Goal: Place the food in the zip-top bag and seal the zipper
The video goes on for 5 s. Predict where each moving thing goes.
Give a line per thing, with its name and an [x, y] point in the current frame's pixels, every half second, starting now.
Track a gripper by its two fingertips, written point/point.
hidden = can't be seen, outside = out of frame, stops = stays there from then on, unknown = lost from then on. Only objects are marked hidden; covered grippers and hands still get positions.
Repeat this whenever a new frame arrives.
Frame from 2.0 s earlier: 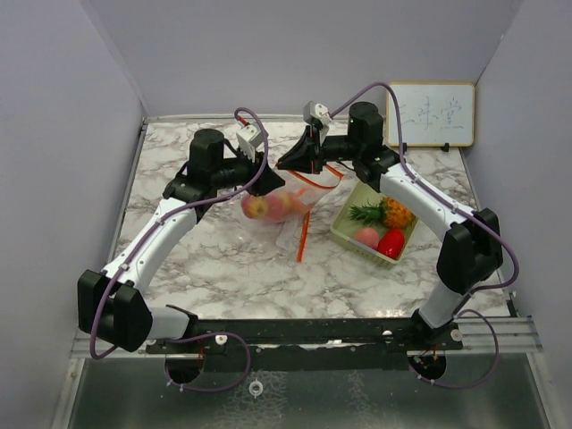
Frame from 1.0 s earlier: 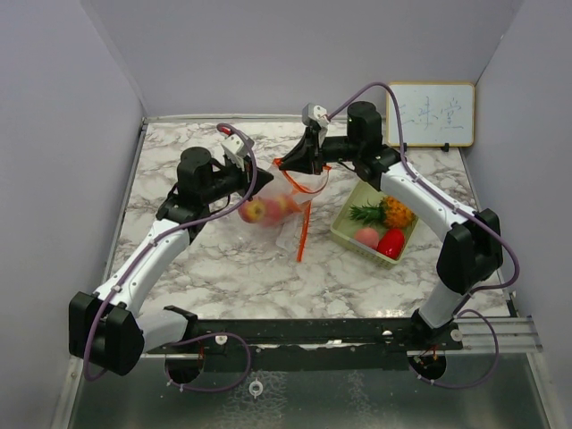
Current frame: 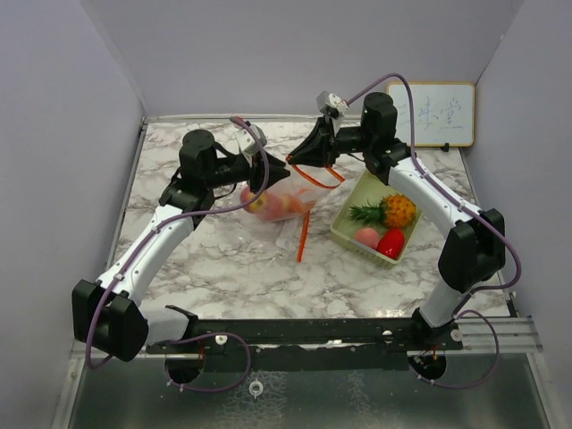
clear zip bag of round fruit: [288, 191] [287, 193] [287, 190] [282, 193] [275, 190] [265, 174] [246, 161] [204, 179] [172, 193] stops
robot's left gripper: [288, 165]/[291, 172] [288, 166]/[292, 173] [287, 165]/[287, 165] [276, 159]/[276, 159] [264, 154]/[264, 154] [234, 133]/[234, 133] [218, 114]/[218, 114] [178, 121]/[214, 116] [244, 150]/[270, 160] [270, 194]/[291, 201] [275, 206]/[299, 213]
robot's right gripper: [288, 161]/[288, 159] [286, 165]/[286, 163] [286, 164]/[286, 162] [282, 161]/[282, 159] [282, 162]/[282, 160] [304, 159]/[305, 157] [310, 146]/[331, 128] [310, 169]/[332, 164] [294, 193]/[313, 192] [294, 194]/[295, 194] [296, 175]/[302, 175]

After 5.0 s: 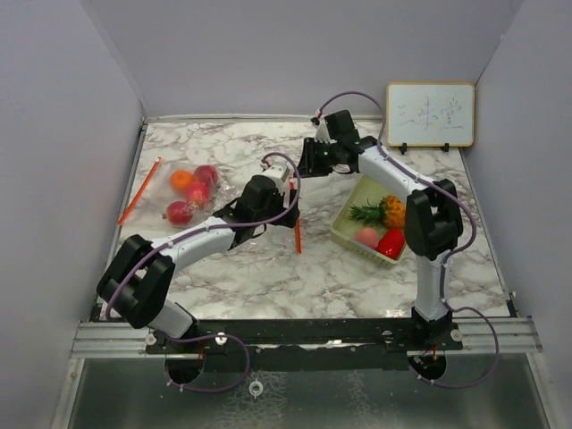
clear bag with orange zipper: [259, 217] [259, 217] [262, 213] [270, 204] [276, 197] [280, 194] [283, 193] [291, 188] [303, 184] [306, 171] [308, 164]
robot's left gripper: [275, 206]/[299, 213] [282, 204]/[303, 208] [289, 209]/[289, 209] [295, 176]/[296, 176] [294, 183]/[294, 183] [296, 179]/[296, 179] [295, 179]/[296, 179] [299, 172]/[299, 172] [268, 167]/[268, 167] [274, 168]/[287, 166] [280, 166]/[298, 162]
robot's right gripper: [296, 175]/[302, 176] [317, 162]/[328, 164] [328, 160]/[337, 162] [315, 174]/[320, 174] [303, 168]/[309, 167] [302, 174]/[311, 173] [306, 171]/[317, 169] [304, 176]/[309, 175] [337, 166]/[338, 166] [313, 154]/[314, 154] [310, 156]/[312, 155]

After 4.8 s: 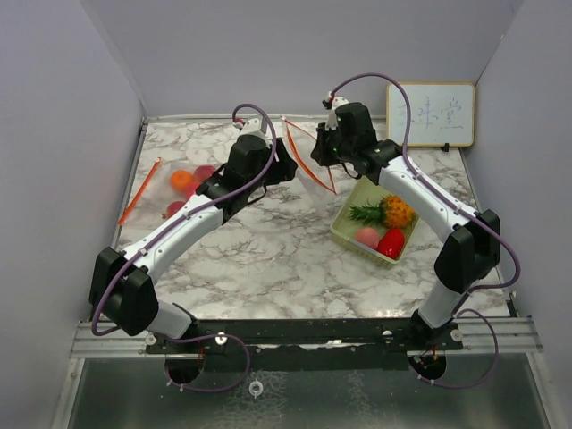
clear bag with orange zipper: [307, 164] [308, 166] [308, 168] [307, 168] [305, 168] [306, 163] [308, 157] [304, 154] [297, 152] [292, 165] [290, 186]
robot's left gripper: [278, 167]/[296, 164] [283, 158]/[299, 153] [291, 156]/[303, 150] [295, 165]/[296, 165] [278, 177]/[280, 176] [276, 166]/[294, 161] [278, 155]/[298, 149] [290, 158]/[302, 154] [271, 162]/[271, 162] [256, 155]/[257, 155] [273, 184]/[273, 184]
robot's right gripper: [311, 155]/[312, 155] [309, 156]/[311, 156] [307, 158]/[308, 157] [308, 156]/[309, 156] [316, 147]/[317, 147] [314, 146]/[315, 146] [314, 146]/[315, 146] [311, 142]/[313, 142] [326, 140]/[328, 140] [311, 169]/[320, 167] [313, 166]/[341, 162]

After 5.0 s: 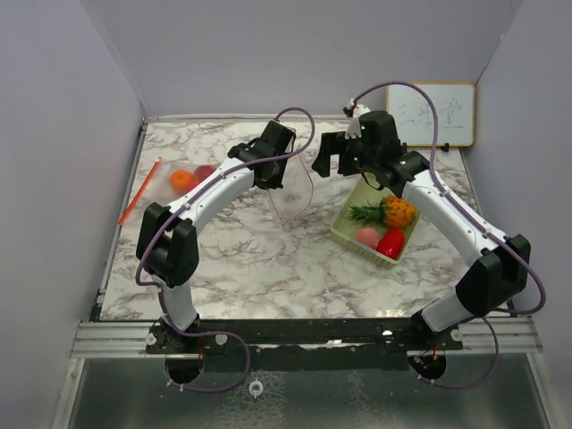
toy pineapple: [387, 213] [387, 213] [387, 213] [386, 212] [391, 210] [391, 211] [390, 212] [392, 212] hidden [391, 151] [349, 160]
robot's left gripper: [273, 184]/[273, 184] [278, 174]/[278, 174] [283, 176]/[283, 176] [286, 178]/[286, 178] [286, 177]/[286, 177] [286, 177]/[287, 177] [291, 178]/[291, 178] [290, 183]/[290, 183] [290, 183]/[290, 183] [289, 183]/[289, 183] [299, 179]/[299, 179]
robot's right gripper: [314, 165]/[342, 161] [360, 183]/[386, 176] [365, 203]/[388, 197] [357, 215]/[377, 205] [369, 190]/[395, 180] [360, 207]/[390, 210] [360, 214]/[383, 230] [365, 204]/[385, 222] [377, 220]/[386, 226] [381, 186]/[385, 187] [334, 203]/[336, 203]

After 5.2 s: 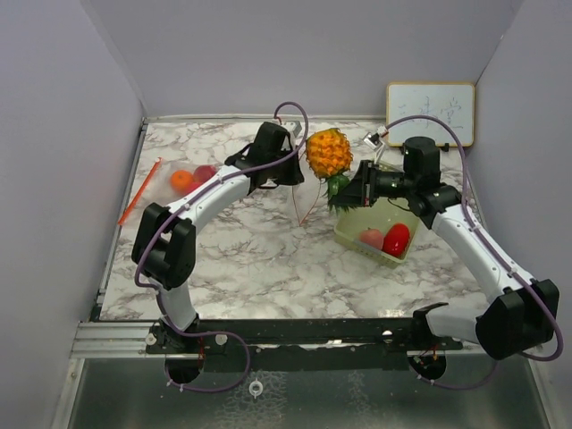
clear bag with orange zipper: [305, 180] [306, 171] [305, 169] [302, 169] [303, 166] [311, 174] [315, 178] [295, 164] [293, 168] stops
toy pineapple: [331, 164] [322, 172] [325, 177] [331, 181] [309, 169] [308, 168] [311, 190] [286, 176] [284, 180] stops
light green basket: [382, 214] [382, 214] [382, 214] [382, 214] [382, 214] [382, 214] [382, 214] [382, 214] [382, 214] [389, 212] [395, 217]
robot's left gripper: [303, 179]/[303, 179] [307, 168]/[307, 168] [309, 174]/[309, 174] [305, 164]/[305, 164] [319, 155]/[319, 155] [311, 175]/[311, 175] [310, 162]/[310, 162] [294, 146]/[294, 146] [298, 156]/[298, 156] stops
robot's right gripper: [330, 199]/[331, 199] [323, 208]/[324, 208] [333, 203]/[335, 203] [346, 212]/[348, 212] [330, 201]/[333, 200] [326, 180]/[329, 179] [311, 172]/[333, 169] [347, 195]/[376, 195] [354, 234]/[383, 236] [358, 218]/[385, 222] [365, 224]/[392, 230]

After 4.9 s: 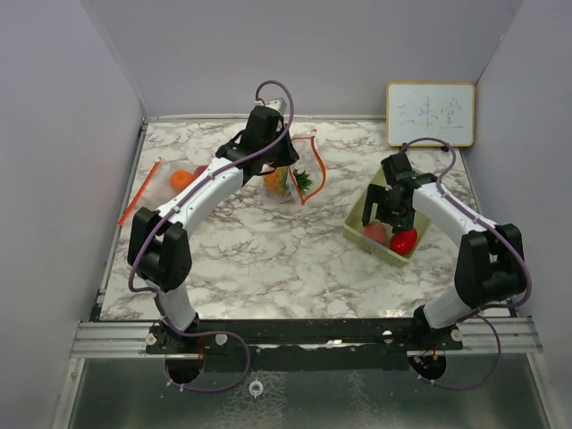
clear bag with orange zipper: [293, 169] [294, 171] [298, 172] [312, 177] [310, 182] [309, 180] [307, 179] [310, 164] [313, 149] [327, 171] [330, 176]
toy pineapple: [285, 181] [286, 182] [290, 183] [304, 190] [303, 194] [301, 193] [299, 192] [304, 176] [308, 160] [328, 190] [333, 197]
pink peach: [374, 233] [375, 226] [364, 178] [327, 167] [319, 173] [321, 174] [323, 175] [324, 162] [325, 149] [327, 164] [328, 167]
robot's left gripper: [298, 157]/[298, 157] [298, 158]/[299, 158] [302, 158]/[302, 158] [310, 163]/[310, 163] [306, 173]/[306, 173] [303, 170]/[303, 170] [301, 169]/[301, 169] [301, 169]/[301, 169] [292, 134]/[292, 134] [313, 171]/[313, 171] [313, 174]/[313, 174]
robot's right gripper: [365, 224]/[393, 230] [367, 231]/[383, 234] [350, 163]/[366, 165] [320, 153]/[330, 157] [310, 160]/[325, 163] [310, 158]/[340, 158] [316, 159]/[346, 158] [319, 157]/[322, 156] [335, 127]/[337, 127] [343, 142]/[361, 138] [345, 155]/[379, 152]

